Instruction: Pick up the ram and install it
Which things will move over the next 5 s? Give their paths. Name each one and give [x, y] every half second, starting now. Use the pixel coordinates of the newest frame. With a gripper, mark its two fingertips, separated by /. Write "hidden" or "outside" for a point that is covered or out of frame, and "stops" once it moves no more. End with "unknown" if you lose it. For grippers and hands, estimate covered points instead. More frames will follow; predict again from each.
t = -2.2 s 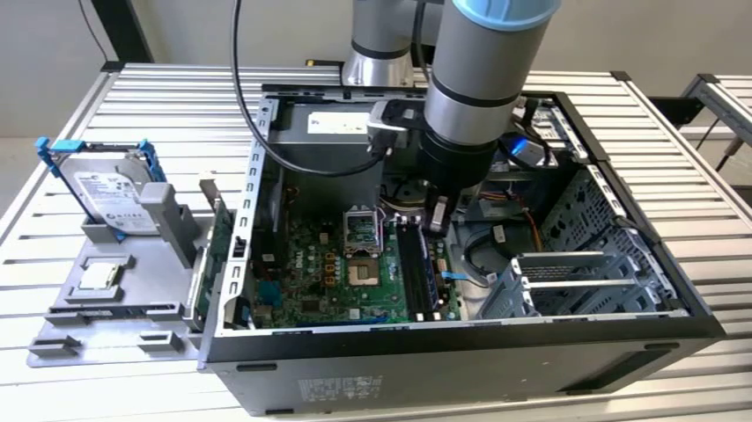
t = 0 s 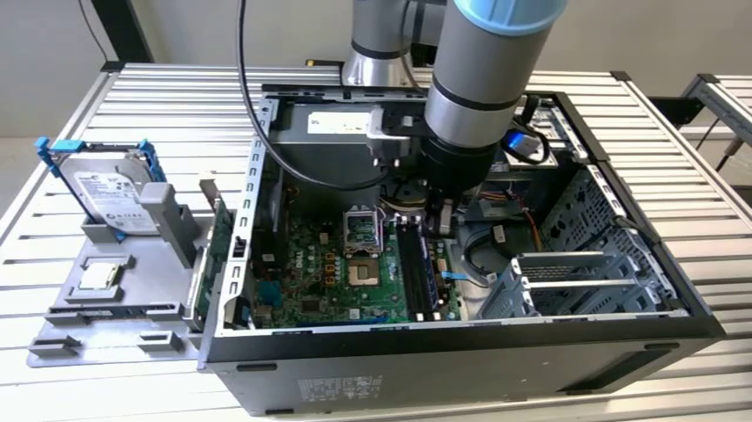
gripper: [430, 233]/[430, 233] [429, 234]/[429, 234] [430, 237]/[430, 237] [430, 244]/[430, 244] [429, 249]/[429, 249] [429, 251]/[429, 251] [428, 253]/[428, 253] [431, 244]/[431, 244] [434, 234]/[434, 234] [438, 223]/[438, 223] [439, 218]/[439, 218]

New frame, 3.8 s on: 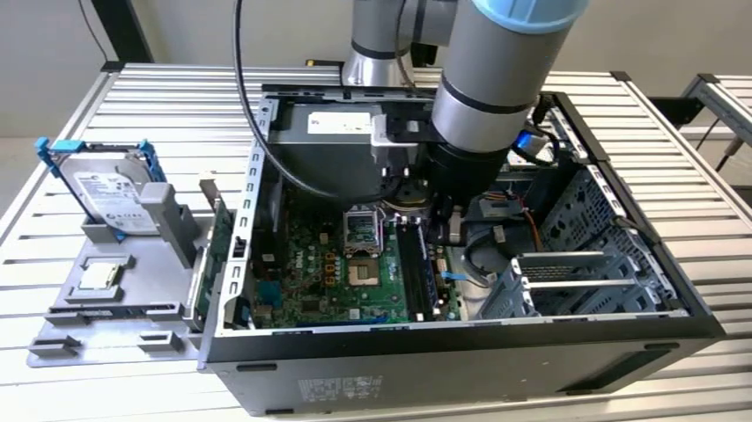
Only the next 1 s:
gripper: [433, 238]/[433, 238] [436, 227]/[436, 227] [439, 218]/[439, 218]

